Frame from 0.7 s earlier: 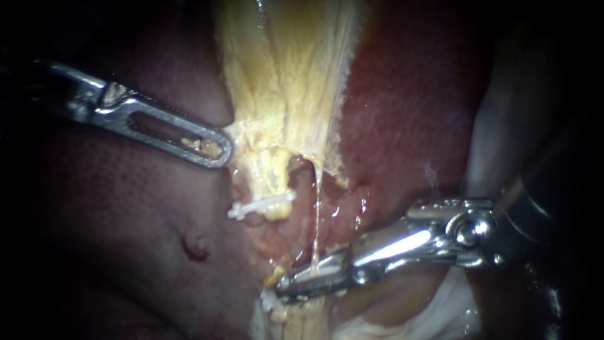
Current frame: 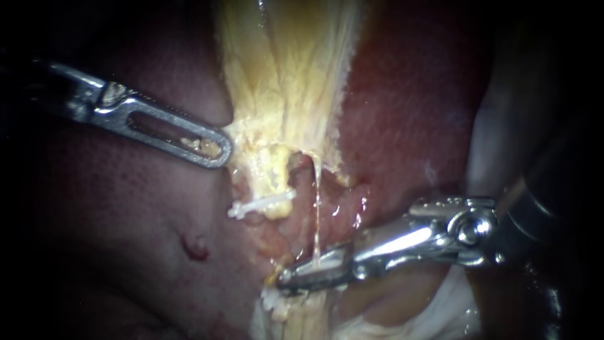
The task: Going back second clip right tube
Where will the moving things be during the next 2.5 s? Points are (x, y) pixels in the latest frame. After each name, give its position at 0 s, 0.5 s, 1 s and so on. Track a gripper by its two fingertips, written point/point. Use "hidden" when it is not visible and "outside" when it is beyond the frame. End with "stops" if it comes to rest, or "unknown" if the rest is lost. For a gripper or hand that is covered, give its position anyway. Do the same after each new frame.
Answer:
white surgical clip: (316, 271) (320, 252) (315, 238) stops
left gripper: (230, 151)/(227, 155) (230, 152)/(227, 155) (230, 151)/(227, 155) (234, 154)/(231, 158) (243, 160)/(240, 164) (248, 163)/(245, 168)
right gripper: (281, 277)/(280, 286) (299, 243)/(291, 286) (314, 212)/(309, 262) (336, 197)/(337, 253) (356, 176)/(358, 235) (368, 163)/(371, 225)

